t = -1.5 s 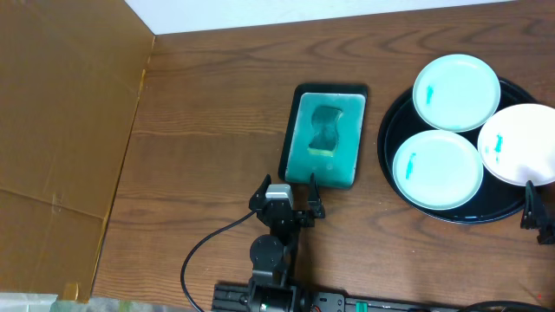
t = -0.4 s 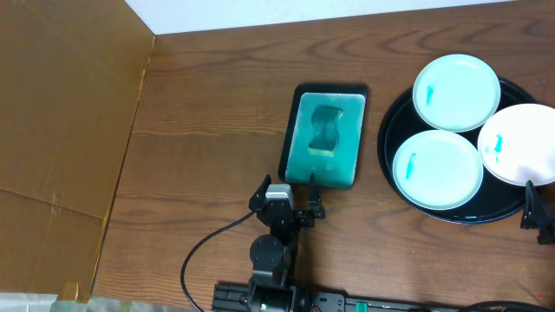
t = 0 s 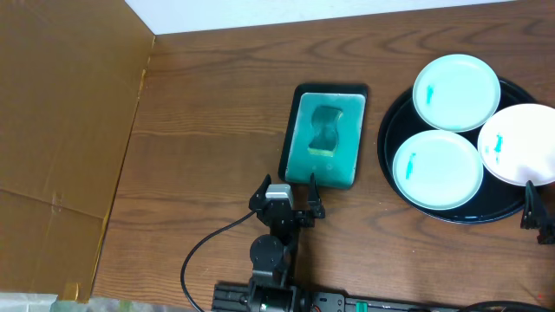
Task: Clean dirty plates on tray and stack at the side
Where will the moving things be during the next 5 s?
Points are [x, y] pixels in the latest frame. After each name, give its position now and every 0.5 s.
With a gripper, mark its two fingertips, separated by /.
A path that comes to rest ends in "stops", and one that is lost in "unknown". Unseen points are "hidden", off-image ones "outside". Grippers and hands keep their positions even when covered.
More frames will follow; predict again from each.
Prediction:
left gripper: [268, 175]/[313, 174] [279, 167]/[321, 179] [290, 159]/[329, 184] [293, 130]/[326, 133] [299, 121]/[336, 123] [305, 116]/[342, 117] [305, 124]/[339, 125] [304, 124]/[340, 125] [304, 124]/[340, 125] [305, 126]/[341, 127] [314, 126]/[333, 127]

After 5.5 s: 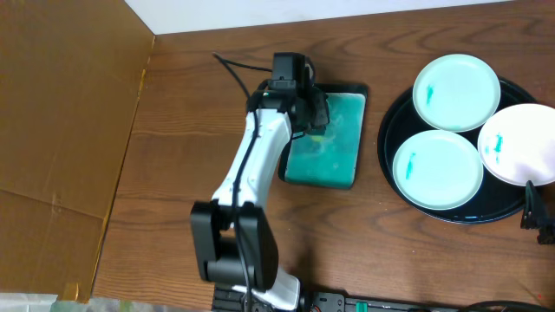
green and yellow sponge: [317, 116] [317, 114] [317, 114] [319, 122] [321, 139] [321, 140] [322, 138] [339, 140] [421, 159] [439, 166] [438, 166]
left gripper: [309, 114]/[326, 114] [308, 113]/[325, 114] [307, 114]/[325, 115] [310, 122]/[327, 122] [313, 136]/[330, 138] [314, 139]/[331, 141] [315, 138]/[333, 141] [332, 140]/[350, 145] [413, 156]/[430, 162] [431, 161]/[447, 168] [411, 147]/[436, 160]
right gripper: [529, 181]/[553, 181] [529, 181]/[553, 181] [529, 181]/[553, 181] [529, 181]/[553, 181] [529, 181]/[553, 181] [528, 183]/[553, 183] [526, 186]/[553, 185] [521, 185]/[553, 182] [505, 170]/[553, 160] [489, 164]/[539, 123] [474, 170]/[508, 121]

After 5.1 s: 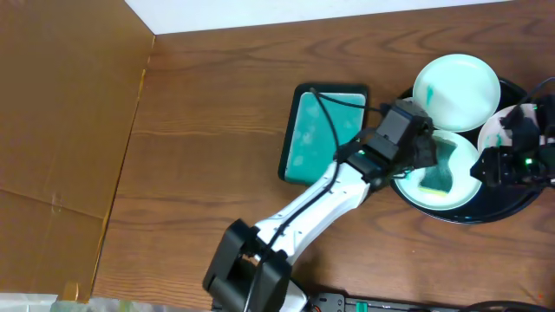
green and yellow sponge: [438, 166] [438, 166] [438, 166] [438, 167] [439, 167] [440, 168] [441, 169] [441, 171] [441, 172] hidden [428, 162]
left gripper: [406, 144]/[434, 158] [400, 146]/[428, 159] [403, 147]/[430, 161] [411, 151]/[436, 165] [419, 157]/[441, 169] [428, 162]/[446, 172] [433, 167]/[449, 175] [433, 169]/[449, 178] [425, 167]/[441, 176] [416, 161]/[431, 171] [421, 162]/[437, 170]
right gripper: [471, 172]/[501, 123] [471, 174]/[492, 127] [470, 171]/[485, 134] [476, 166]/[480, 145] [474, 166]/[478, 149] [473, 166]/[476, 152] stops

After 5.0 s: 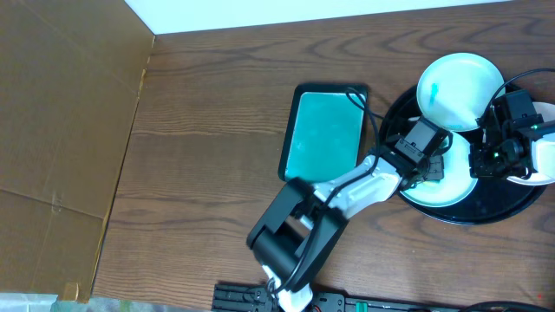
green and yellow sponge: [428, 163] [415, 155] [405, 142] [416, 156] [415, 155] [394, 133] hidden hidden hidden hidden hidden
mint green plate: [434, 167] [433, 167] [433, 166] [433, 167] [437, 166] [443, 162] [455, 138] [463, 123] [464, 127] [492, 123] [553, 94]
left gripper: [422, 162]/[438, 171] [408, 154]/[424, 161] [395, 143]/[412, 150] [408, 156]/[424, 163] [408, 158]/[424, 166] [387, 144]/[405, 153] [336, 143]/[354, 149] [318, 144]/[336, 149] stops
right gripper: [470, 166]/[473, 155] [469, 166]/[472, 155] [469, 166]/[472, 155] [470, 166]/[472, 155] [473, 164]/[475, 153] [479, 159]/[479, 148] [488, 141]/[489, 130] [487, 117]/[491, 107] [482, 114]/[486, 104] [494, 130]/[498, 120] outside

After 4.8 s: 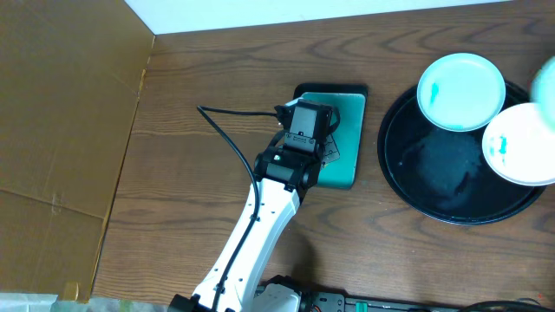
green and yellow sponge: hidden hidden hidden hidden hidden hidden hidden [376, 144] [399, 152] [410, 150] hidden
mint green plate: [461, 92] [461, 92] [461, 92] [461, 92] [452, 94] [446, 101] [435, 132] [429, 154] stops
left gripper: [317, 145]/[336, 149] [317, 145]/[336, 149] [317, 145]/[336, 149] [317, 145]/[336, 149] [317, 145]/[336, 149] [317, 145]/[336, 149] [332, 143]/[350, 149] [367, 146]/[384, 153] [390, 151]/[407, 158] [401, 150]/[417, 157] [403, 150]/[418, 158]
right gripper: outside outside outside [526, 81]/[527, 56] [483, 99]/[482, 83] [473, 107]/[473, 96] [466, 127]/[465, 116] [461, 147]/[460, 137] [459, 142]/[458, 132] [460, 148]/[459, 138] [459, 148]/[459, 137]

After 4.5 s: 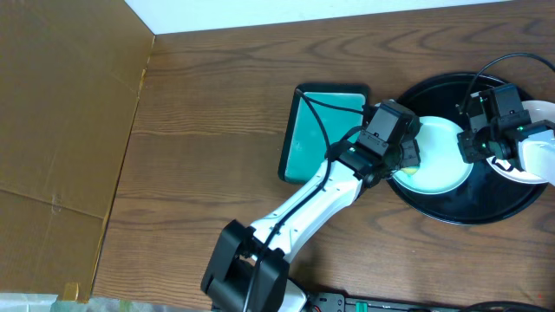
green and yellow sponge: [410, 150] hidden hidden hidden [423, 152] hidden [352, 130] [330, 135] [317, 140] stops
mint green plate: [430, 155] [428, 152] [427, 149] [425, 147] [425, 147] [425, 147] [444, 129] [466, 105] [477, 95] [470, 123] [479, 105]
white plate: [528, 142] [527, 148] [526, 154] stops
left gripper: [401, 150]/[417, 157] [403, 150]/[418, 158] [404, 151]/[419, 159] [401, 141]/[417, 150] [418, 151]/[434, 159] [391, 141]/[407, 149] [360, 136]/[377, 142] [322, 138]/[340, 142] [309, 142]/[327, 145] stops
right gripper: [460, 148]/[459, 138] [459, 148]/[459, 137] [458, 147]/[459, 137] [458, 147]/[459, 137] [458, 147]/[459, 137] [458, 147]/[459, 137] [460, 135]/[459, 125] [483, 98]/[485, 88] [480, 83]/[485, 73] [479, 110]/[483, 100] [513, 116]/[515, 105]

